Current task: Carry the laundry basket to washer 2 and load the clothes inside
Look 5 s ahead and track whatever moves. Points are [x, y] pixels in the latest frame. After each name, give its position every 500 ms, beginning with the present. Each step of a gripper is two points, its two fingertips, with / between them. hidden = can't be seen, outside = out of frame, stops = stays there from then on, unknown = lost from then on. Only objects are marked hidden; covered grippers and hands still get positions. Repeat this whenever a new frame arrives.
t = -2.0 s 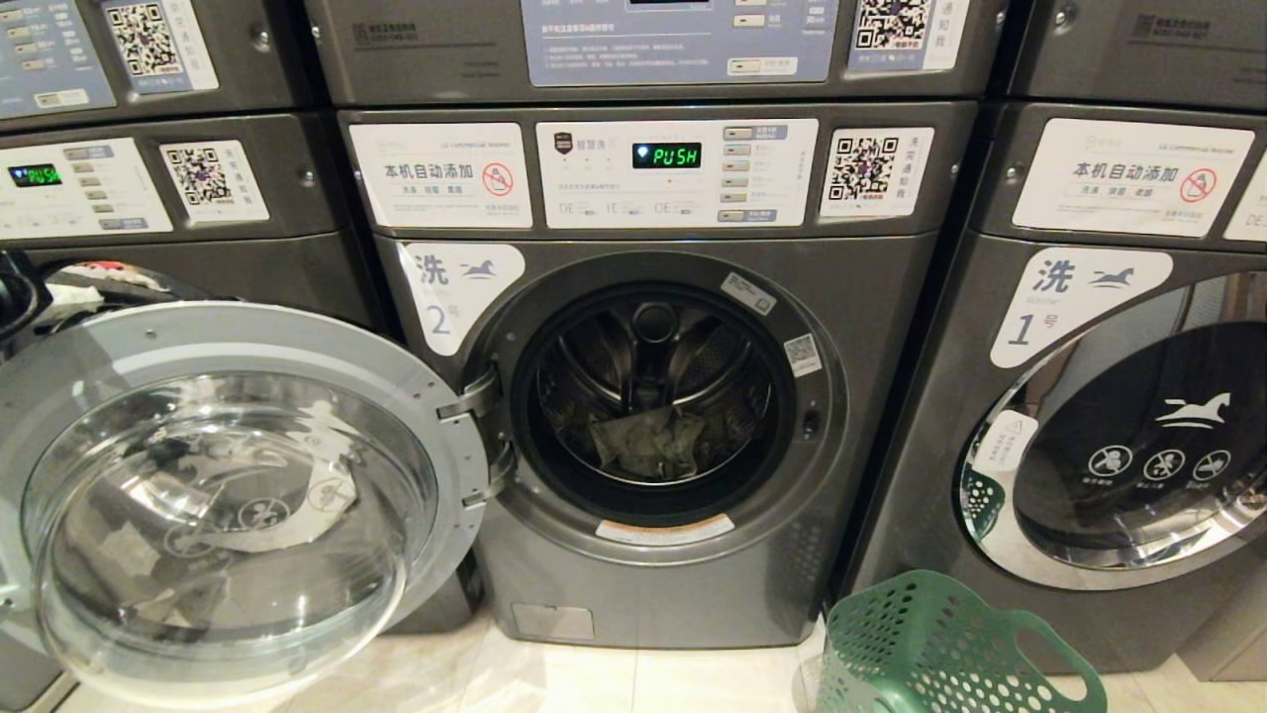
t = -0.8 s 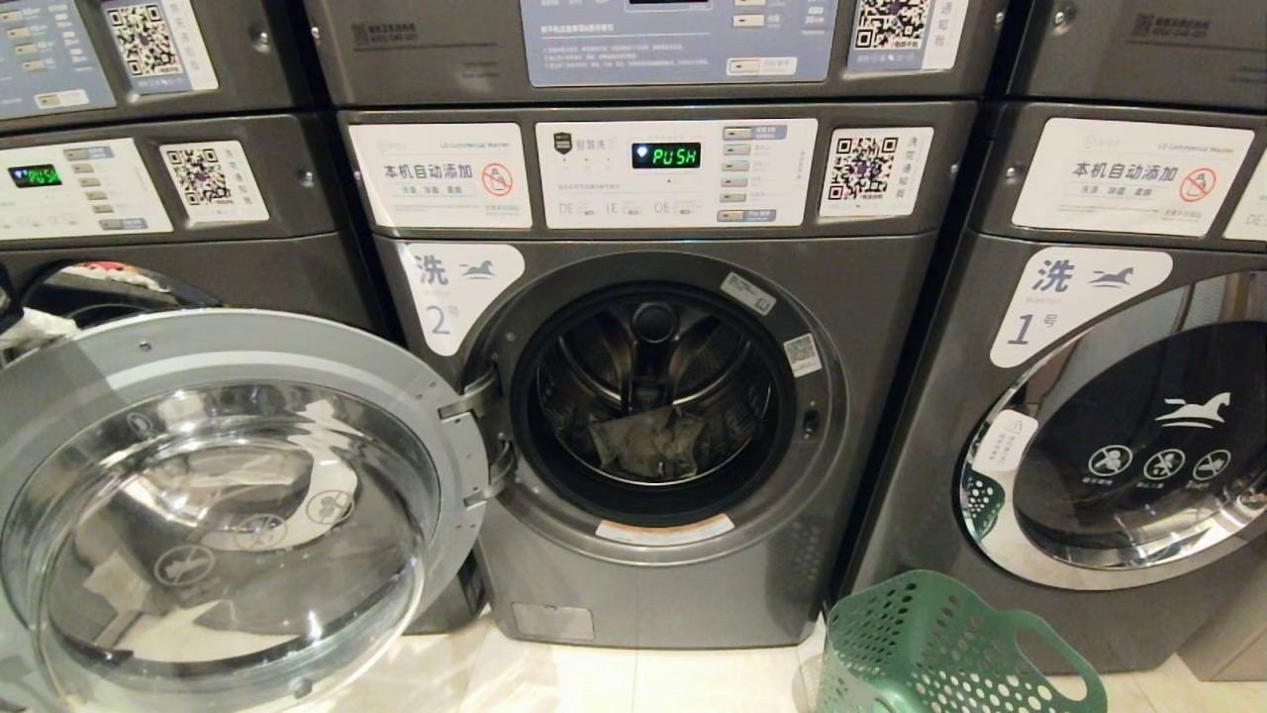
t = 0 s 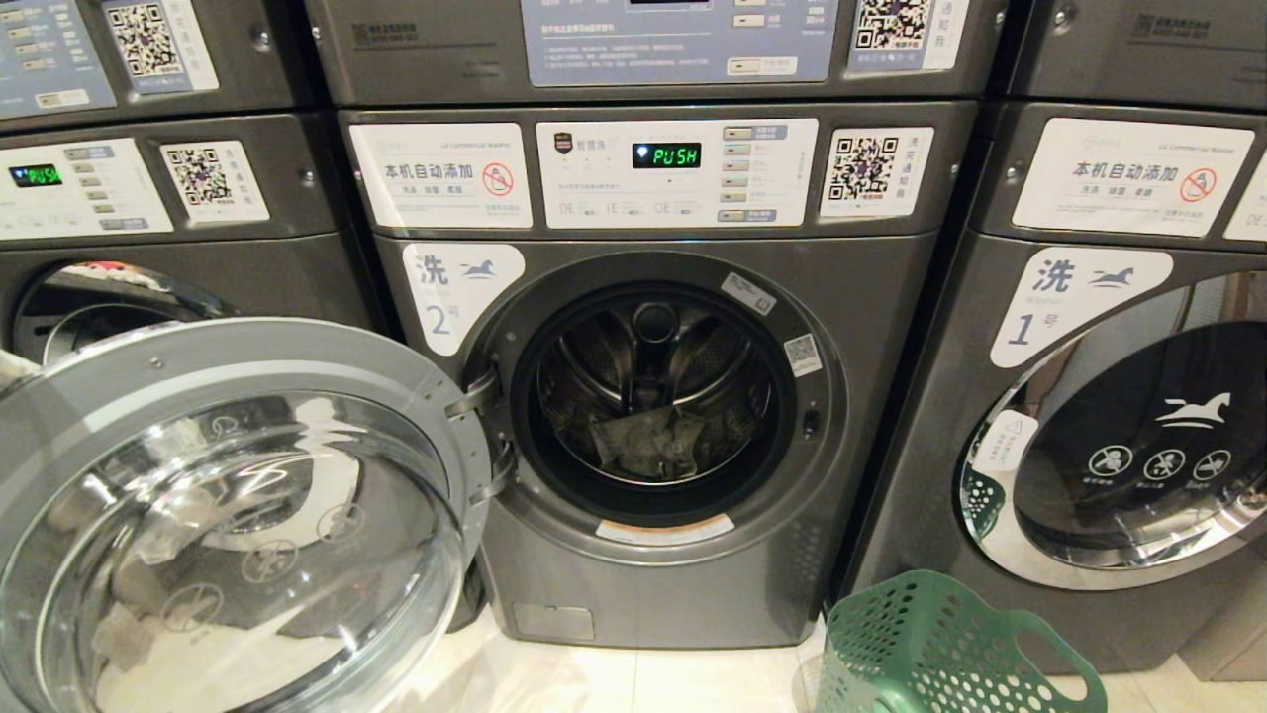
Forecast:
round glass washer door with chrome rim: [210, 543] [226, 560] [252, 575] [305, 585] [384, 585] [479, 572] [561, 549] [614, 526] [636, 511] stops
robot's left gripper: [68, 386]/[71, 385] [90, 419]/[93, 416] [140, 444]/[143, 442] [174, 451]/[177, 449] [229, 462]/[232, 460] [349, 473]/[352, 472] [392, 457]/[395, 456] [372, 381]/[375, 379] [355, 308]/[358, 306] [368, 304]/[370, 301] [372, 307]/[375, 305]
robot's right gripper: outside outside outside outside outside outside outside outside [1055, 669]/[1056, 667] outside [813, 708]/[815, 706]

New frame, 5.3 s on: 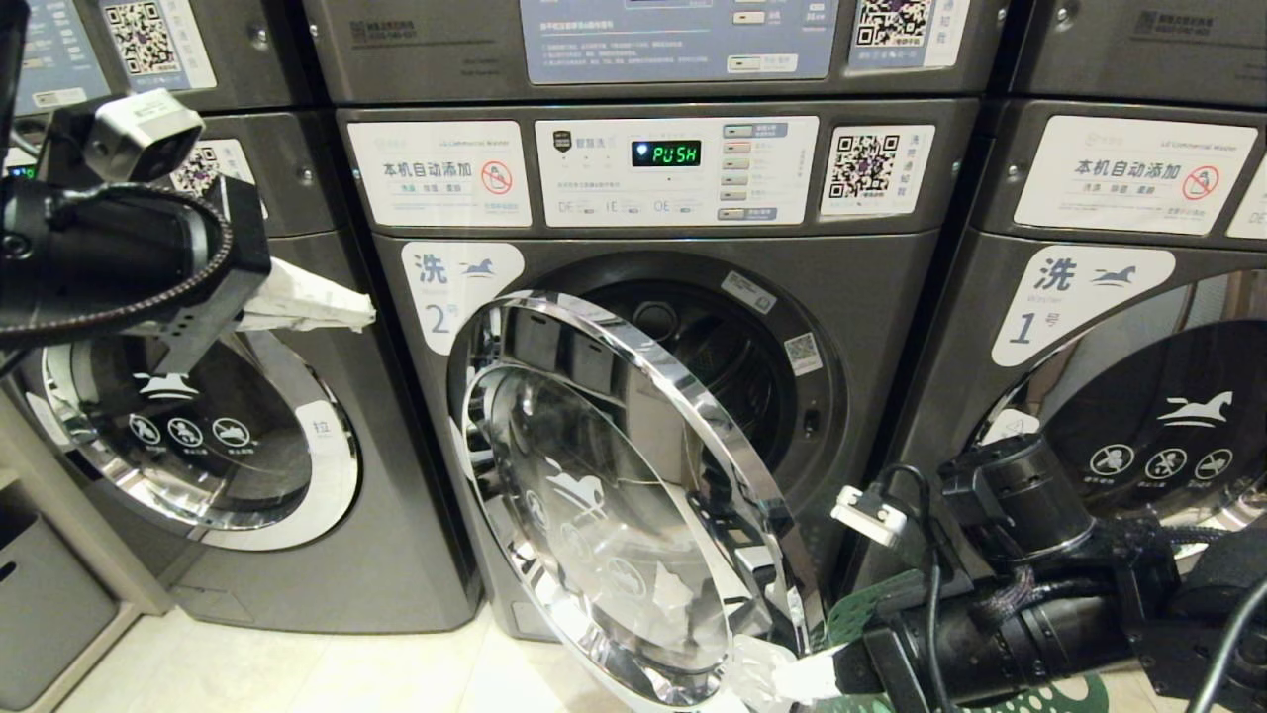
round glass washer door with chrome rim: [637, 509] [642, 502] [651, 483] [654, 462] [657, 442] [657, 426] [657, 416] stops
robot's left gripper: [372, 309]/[375, 307] [348, 288]/[351, 286] [192, 257]/[195, 254] outside outside outside outside outside outside outside outside
robot's right gripper: [774, 675]/[776, 673] [779, 622]/[782, 621] [793, 594]/[796, 594] [786, 541]/[789, 541] [815, 513]/[818, 513] [818, 483]/[821, 483] [818, 454]/[821, 454] [828, 450]/[830, 450] [820, 440]/[823, 440] [812, 436]/[815, 436] [816, 455]/[818, 455]

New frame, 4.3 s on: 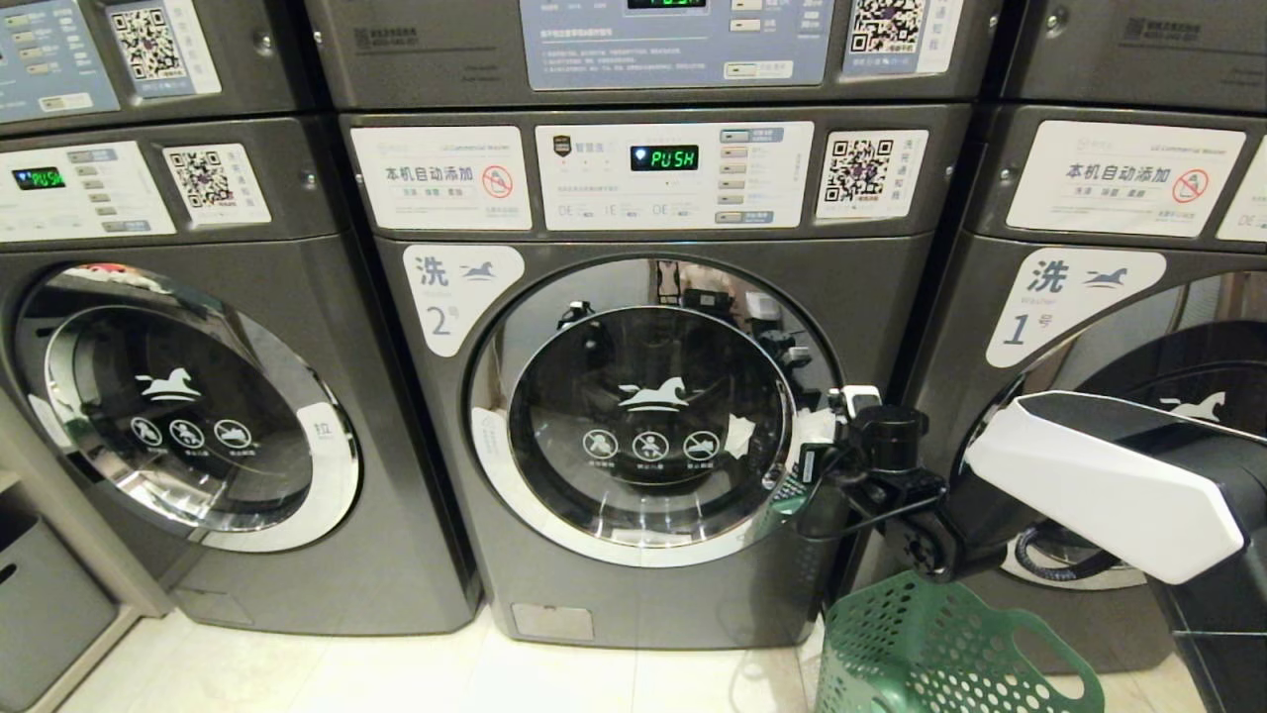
robot's right gripper: [816, 438]/[818, 438] [811, 436]/[813, 436] [825, 473]/[828, 473] [837, 361]/[839, 361] [829, 198]/[832, 197] [774, 169]/[777, 168] [743, 171]/[746, 170] [731, 177]/[734, 177] [738, 184]/[741, 184] [755, 172]/[758, 171] [755, 194]/[758, 193]

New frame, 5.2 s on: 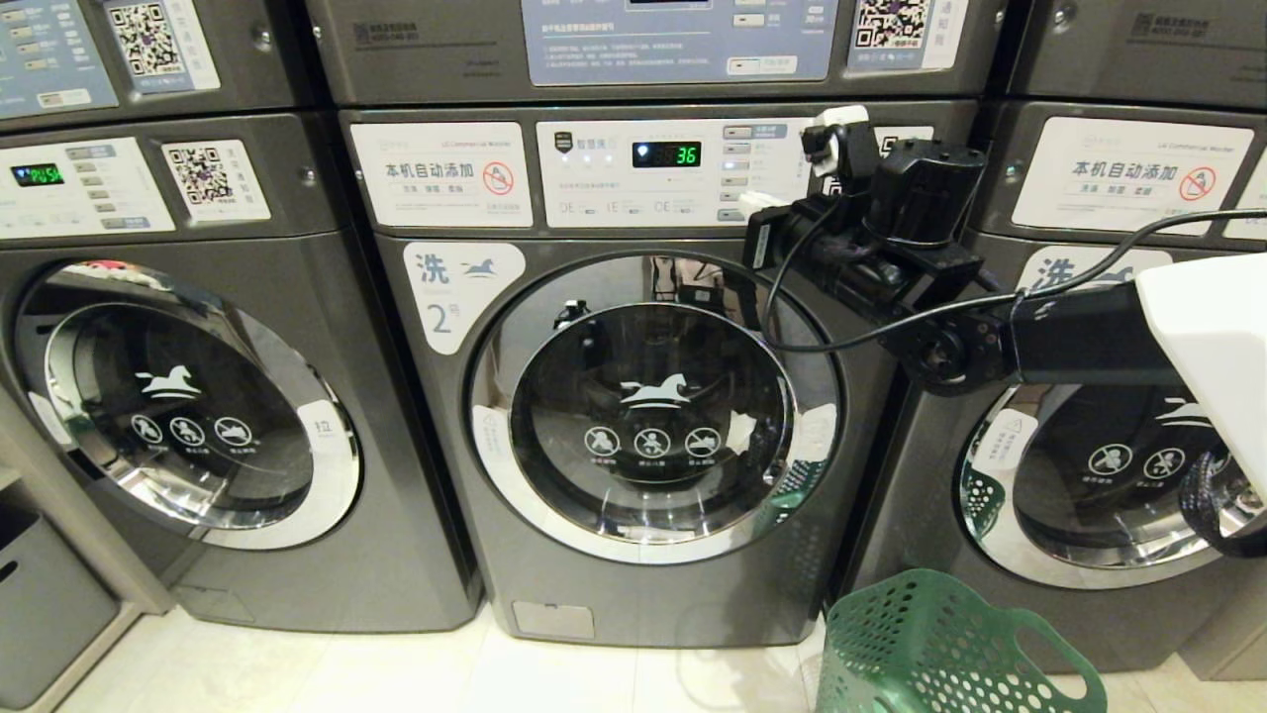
robot's right gripper: [754, 196]/[757, 196] [748, 202]/[751, 202] [738, 203]/[741, 202] [734, 218]/[736, 217] [735, 218]/[738, 218] [749, 214]/[752, 214] [745, 210]/[748, 209] [749, 212]/[752, 212] [909, 346]/[913, 345] [1154, 615]/[1158, 614] outside

